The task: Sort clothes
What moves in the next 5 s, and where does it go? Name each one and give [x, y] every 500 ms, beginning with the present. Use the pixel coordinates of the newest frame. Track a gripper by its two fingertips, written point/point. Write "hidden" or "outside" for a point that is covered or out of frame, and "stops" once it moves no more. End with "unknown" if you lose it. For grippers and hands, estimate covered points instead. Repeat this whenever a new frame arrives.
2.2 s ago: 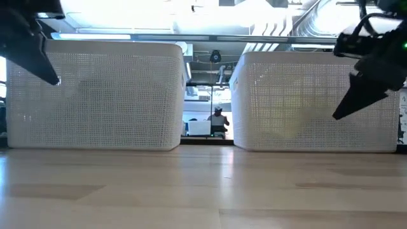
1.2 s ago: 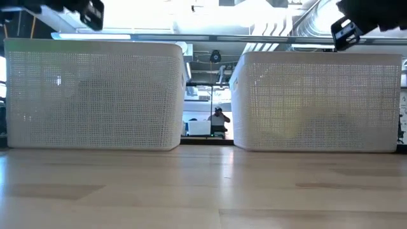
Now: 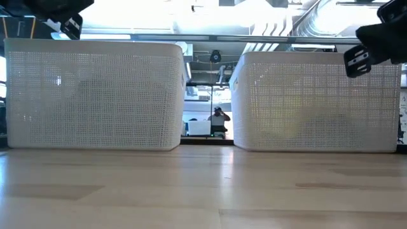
white perforated laundry basket: [97, 95] [97, 95] [97, 95] [97, 95] [97, 95] [98, 95] [102, 97] [105, 98] stops
robot's left gripper: outside [94, 3]/[94, 3] outside outside [50, 43]/[50, 43] [93, 37]/[93, 37] [89, 36]/[89, 36] [84, 38]/[84, 38] [85, 40]/[85, 40] [81, 32]/[81, 32] [90, 42]/[90, 42]
robot's right gripper: [357, 34]/[357, 34] [332, 50]/[332, 50] [324, 55]/[324, 55] stops

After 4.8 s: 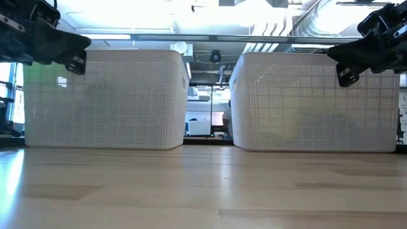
robot's left gripper: [89, 41]/[89, 41] [90, 42]/[90, 42] [90, 42]/[90, 42] [90, 42]/[90, 42] [90, 42]/[90, 42] [90, 42]/[90, 42] [90, 42]/[90, 42] [90, 42]/[90, 42] outside outside outside

